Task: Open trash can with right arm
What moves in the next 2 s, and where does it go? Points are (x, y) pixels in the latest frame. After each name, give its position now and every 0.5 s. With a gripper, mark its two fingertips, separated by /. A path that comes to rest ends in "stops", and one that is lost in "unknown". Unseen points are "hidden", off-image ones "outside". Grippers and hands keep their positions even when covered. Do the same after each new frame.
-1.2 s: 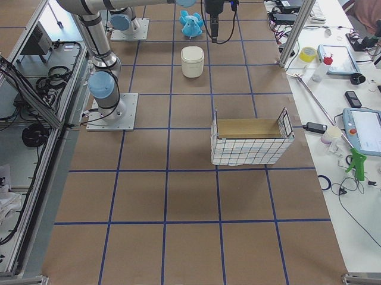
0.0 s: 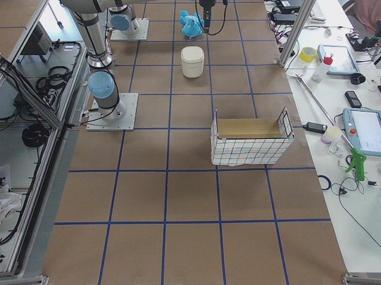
black robot gripper: (207, 33)/(208, 33) (199, 44)/(200, 44) (192, 53)/(193, 53) (192, 48)/(194, 48) (193, 45)/(194, 45)

